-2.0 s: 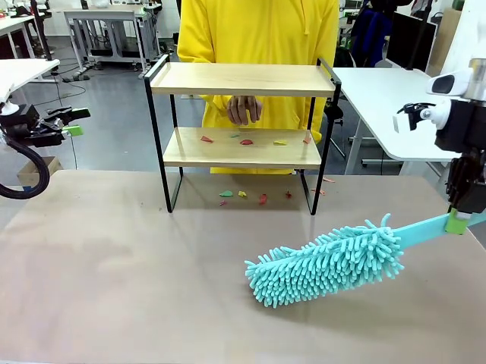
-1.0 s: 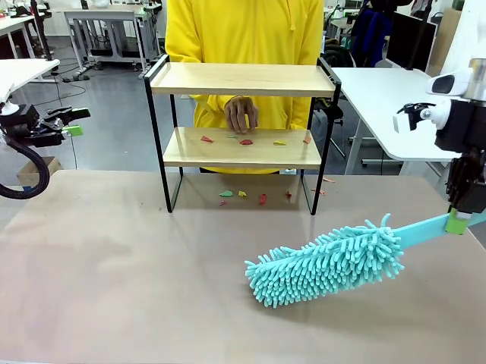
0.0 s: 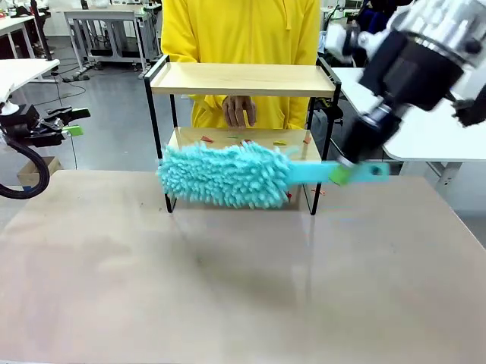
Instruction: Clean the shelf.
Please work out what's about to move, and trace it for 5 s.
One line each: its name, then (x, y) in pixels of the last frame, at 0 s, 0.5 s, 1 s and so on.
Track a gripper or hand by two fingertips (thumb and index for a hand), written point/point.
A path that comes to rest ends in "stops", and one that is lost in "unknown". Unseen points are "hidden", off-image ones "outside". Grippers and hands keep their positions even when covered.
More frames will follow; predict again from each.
turquoise microfiber duster: (258, 174) (226, 146) (224, 142) (198, 136) (198, 130) (193, 135) (192, 142) (205, 142) (268, 144) (313, 141) (312, 139)
red paper scrap: (207, 140) hidden hidden hidden hidden hidden hidden hidden hidden hidden (315, 193)
red paper scrap: (246, 142) hidden hidden hidden hidden hidden hidden hidden hidden hidden (327, 198)
yellow paper scrap: (280, 143) (280, 143) hidden (280, 143) hidden hidden hidden hidden hidden hidden (304, 194)
orange paper scrap: (307, 139) hidden hidden hidden hidden hidden hidden hidden hidden hidden (294, 184)
right gripper: (337, 182)/(336, 175) (279, 167)/(281, 162) (269, 162)/(271, 157) (211, 160)/(216, 157) (192, 155)/(198, 153) (184, 162)/(190, 162) (182, 172)/(189, 172) (196, 173)/(203, 173) (267, 175)/(273, 175) (318, 175)/(324, 174) (314, 168)/(320, 166)
human hand: (254, 121)/(251, 126) (254, 109)/(250, 115) outside outside outside outside outside outside outside outside outside

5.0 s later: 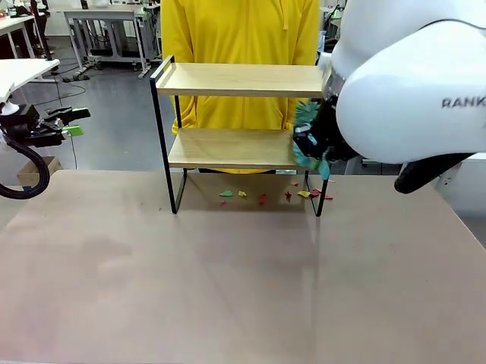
turquoise microfiber duster: (312, 139) (251, 147) (310, 215) (335, 229) (361, 243) (376, 251) stops
right gripper: (314, 168)/(320, 166) (293, 171)/(297, 166) (384, 217)/(382, 210) (419, 221)/(417, 214) (454, 225)/(451, 218) (475, 227)/(472, 220) stops
human hand: outside outside outside outside outside outside outside (262, 166)/(258, 172) (264, 167)/(260, 173) (267, 167)/(263, 173) (270, 175)/(262, 181)

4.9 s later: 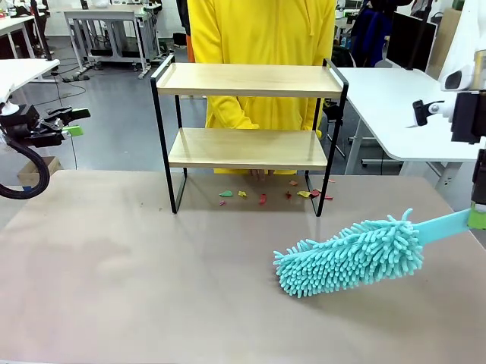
turquoise microfiber duster: (376, 251) (376, 251) (376, 251) (319, 221) (254, 197) (239, 196) (225, 195) (215, 193) (208, 190) (201, 191) (209, 196)
right gripper: (475, 227)/(472, 220) (475, 227)/(472, 220) (475, 227)/(472, 220) (391, 212)/(390, 205) (284, 204)/(287, 199) (258, 211)/(263, 207) (233, 217)/(239, 214) (215, 218)/(222, 216) (203, 214)/(210, 214) (193, 215)/(200, 215) (202, 223)/(210, 223)

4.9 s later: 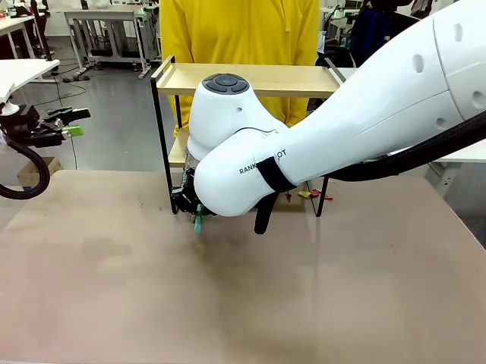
turquoise microfiber duster: (201, 196) (242, 199) (283, 201) (304, 202) (308, 199) (322, 191) (320, 205) (363, 215) (406, 226) stops
red paper scrap: (315, 193) hidden hidden hidden hidden hidden hidden hidden (329, 198) stops
yellow paper scrap: (304, 194) hidden hidden hidden hidden hidden hidden hidden (322, 202) stops
dark red paper scrap: (289, 196) hidden hidden hidden hidden hidden hidden hidden (313, 198) stops
right gripper: (193, 221)/(200, 221) (239, 227)/(246, 227) (285, 233)/(292, 233) (308, 236)/(316, 235) (317, 230)/(323, 228) (344, 216)/(349, 212) (375, 224)/(377, 218) outside outside outside outside

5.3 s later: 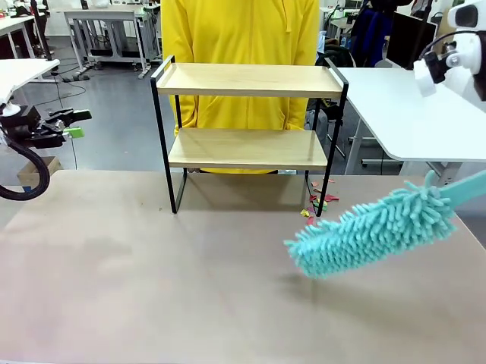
turquoise microfiber duster: (401, 222) (349, 174) (308, 171) (290, 174) (291, 177) stops
left gripper: (90, 115)/(83, 133) (96, 135)/(88, 156) (92, 155)/(86, 179) (101, 173)/(96, 196) (107, 174)/(102, 197) (131, 178)/(125, 204) (154, 182)/(147, 210) (186, 179)/(184, 207) (208, 180)/(207, 210) (220, 183)/(221, 215) (227, 190)/(229, 209)
right gripper: outside (436, 158)/(433, 152) (397, 165)/(394, 158) (384, 171)/(380, 164) stops

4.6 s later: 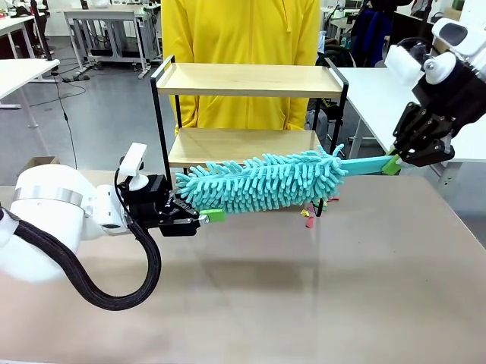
turquoise microfiber duster: (292, 178) (292, 181) (293, 183) (294, 186) (294, 187) (294, 188) (294, 188) (288, 146) (243, 63) (145, 5) (44, 7)
left gripper: (222, 184)/(224, 215) (228, 191)/(230, 207) (229, 194)/(230, 203) (229, 194)/(229, 202) (229, 194)/(229, 202) (229, 194)/(229, 202) (229, 194)/(229, 202) (220, 158)/(221, 166) (179, 78)/(180, 85) (96, 13)/(97, 18) (24, 0)/(26, 2)
right gripper: (386, 172)/(383, 165) (386, 173)/(383, 165) (386, 174)/(383, 166) (387, 177)/(384, 163) (404, 162)/(395, 140) (451, 132)/(439, 109) outside outside outside outside outside

